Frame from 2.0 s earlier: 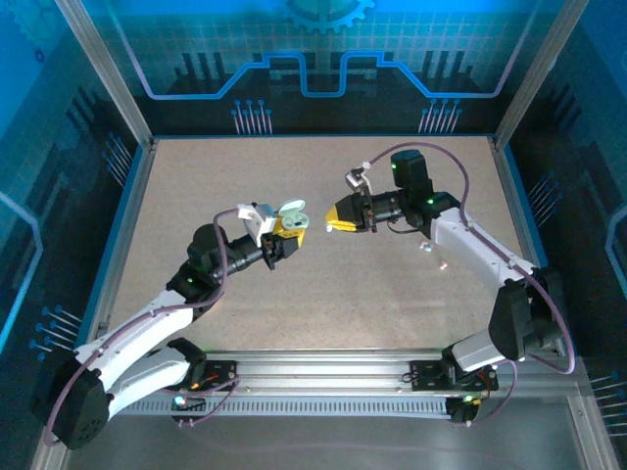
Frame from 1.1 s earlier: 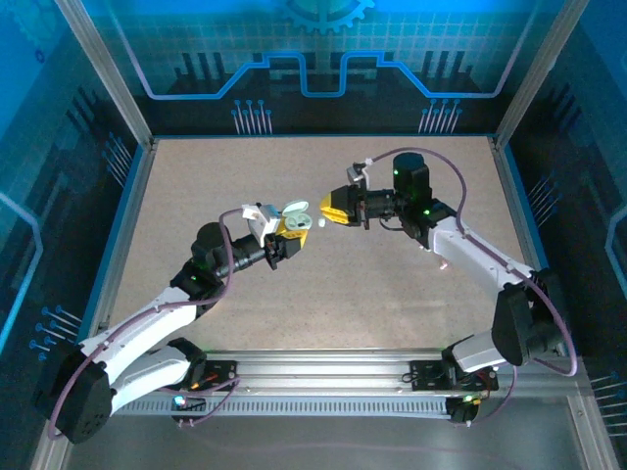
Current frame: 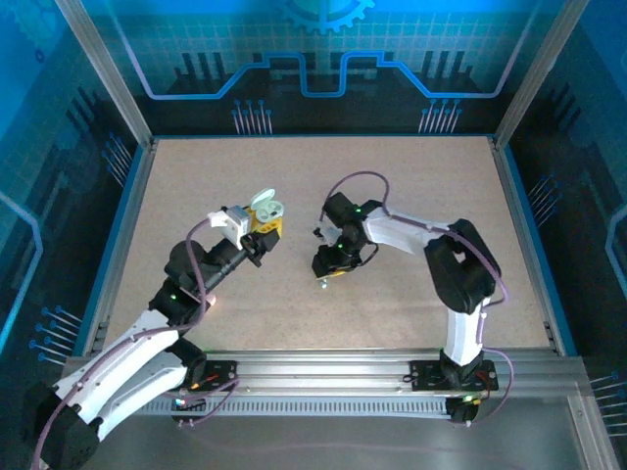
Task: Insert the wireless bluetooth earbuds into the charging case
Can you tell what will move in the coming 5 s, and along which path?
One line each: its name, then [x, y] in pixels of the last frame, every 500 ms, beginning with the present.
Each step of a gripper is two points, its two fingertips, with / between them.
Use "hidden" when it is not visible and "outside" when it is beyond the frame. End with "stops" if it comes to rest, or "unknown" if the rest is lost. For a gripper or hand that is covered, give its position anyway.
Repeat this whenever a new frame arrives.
mint green earbud: [323, 283] [323, 283] [329, 297] [330, 298] [330, 298] [332, 299] [333, 302] [333, 303] [333, 303] [334, 303] [326, 274]
robot's right gripper: [319, 276]/[330, 274] [310, 278]/[318, 275] [323, 293]/[330, 290] [324, 295]/[333, 291] [317, 295]/[326, 289] [321, 301]/[330, 295] [327, 303]/[334, 299] [326, 303]/[335, 297] [327, 301]/[335, 297] [329, 300]/[334, 298] [322, 272]/[326, 271]

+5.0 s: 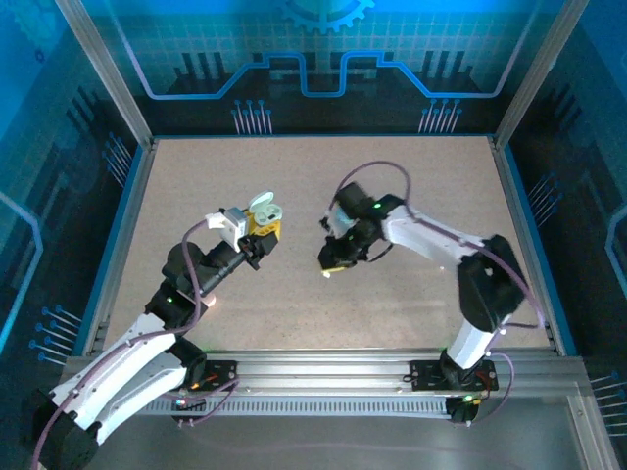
mint green charging case: [266, 211] [277, 215] [294, 222] [305, 226] stops
mint green earbud: [326, 274] [321, 241] [320, 233] [317, 227] stops
robot's left gripper: [267, 211]/[277, 220] [277, 217]/[287, 226] [296, 224]/[305, 234] [307, 225]/[314, 237] stops
robot's right gripper: [322, 270]/[326, 270] [319, 234]/[320, 236] [319, 224]/[320, 226] [315, 220]/[317, 221] [316, 219]/[318, 219] [315, 221]/[320, 221] [313, 220]/[322, 219] [319, 220]/[328, 218] stops

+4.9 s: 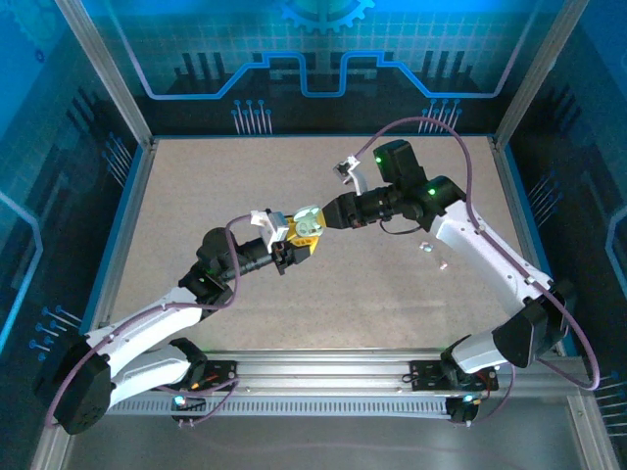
mint green earbud: [428, 248] [428, 248] [428, 248] [428, 248] [427, 250] [424, 253] [421, 254] [422, 254] [418, 254] [408, 257] [400, 259]
robot's right gripper: [319, 221]/[324, 220] [398, 198]/[407, 201] [422, 232]/[432, 236] [418, 230]/[432, 237] [416, 235]/[429, 242] [414, 246]/[427, 253] [416, 248]/[429, 253] [416, 247]/[425, 250] [415, 249]/[422, 251] [398, 255]/[403, 256] [388, 259]/[397, 259]

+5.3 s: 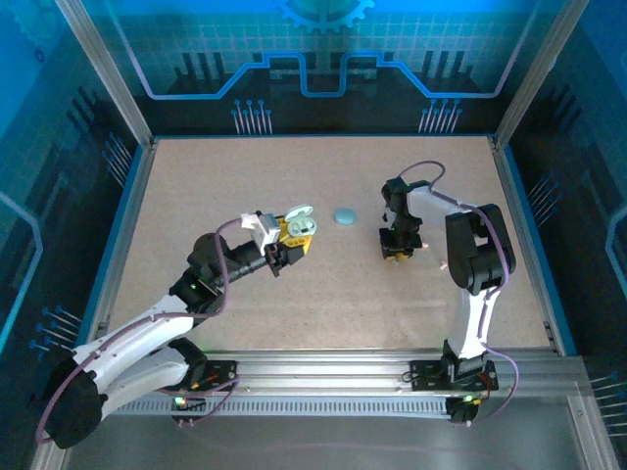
mint green charging case: [301, 223] [301, 223] [301, 223] [304, 223] [315, 223] [328, 224] [332, 222] stops
mint green earbud: [309, 227] [309, 227] [309, 227] [311, 227] [322, 227] [335, 228] [339, 227] hidden hidden hidden [340, 227]
mint green earbud: [396, 260] [395, 260] [395, 260] [386, 249] [356, 228] [329, 221] stops
robot's left gripper: [302, 223]/[309, 235] [302, 224]/[309, 235] [302, 224]/[309, 235] [302, 223]/[309, 235] [314, 224]/[322, 234] [331, 223]/[338, 233] stops
robot's right gripper: [389, 259]/[397, 259] [388, 259]/[397, 259] [390, 259]/[395, 259] [383, 253]/[388, 253] [356, 214]/[359, 215] [325, 218]/[328, 218] [323, 217]/[326, 217] [322, 218]/[327, 218] [323, 219]/[329, 218] [323, 217]/[330, 216] [327, 214]/[333, 213]

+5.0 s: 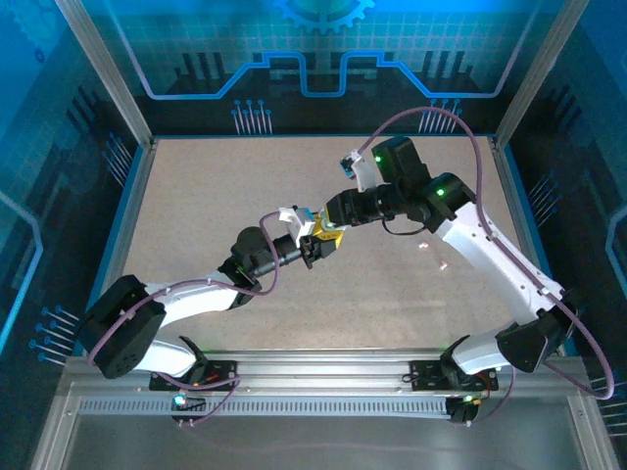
mint green charging case: [333, 222] [333, 223] [334, 223] [334, 223] [334, 226] [334, 228] [337, 223] [344, 216] [343, 225] [342, 234] [343, 238]
robot's left gripper: [334, 220]/[341, 231] [334, 220]/[341, 231] [336, 223]/[342, 234] [334, 223]/[341, 236] [335, 224]/[341, 237] [335, 224]/[341, 236] [335, 223]/[341, 236] [328, 223]/[340, 244] [290, 214]/[313, 231] [271, 218]/[296, 228] [248, 225]/[275, 227]
robot's right gripper: [327, 214]/[333, 212] [325, 219]/[329, 218] [325, 225]/[330, 223] [348, 193]/[362, 191] [332, 206]/[346, 207] [330, 228]/[339, 231] [335, 226]/[338, 230] [347, 214]/[350, 218] [346, 241]/[350, 245] [338, 232]/[345, 238] [347, 229]/[361, 237]

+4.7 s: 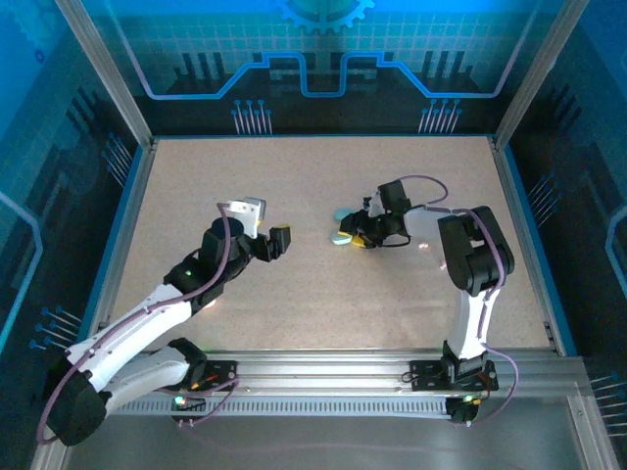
pink charging case: [205, 300] [205, 300] [205, 300] [205, 300] [205, 300] [207, 299] [228, 288] [261, 269] [282, 258] [287, 253] [300, 236]
robot's left gripper: [260, 220]/[286, 226] [226, 238]/[252, 231] [185, 299]/[202, 271] [195, 310]/[206, 282] [198, 309]/[204, 288] [200, 307]/[205, 294] [225, 289]/[231, 276] [272, 268]/[277, 254] [277, 266]/[282, 252] [283, 264]/[288, 250] [281, 256]/[293, 232]
robot's right gripper: [339, 232]/[349, 239] [354, 218]/[370, 225] [339, 225]/[356, 227] [339, 228]/[357, 230] [340, 229]/[359, 231] [340, 229]/[359, 231] [336, 242]/[352, 245] [307, 262]/[319, 263] [289, 259]/[299, 259] [286, 258]/[293, 258] [293, 249]/[297, 250]

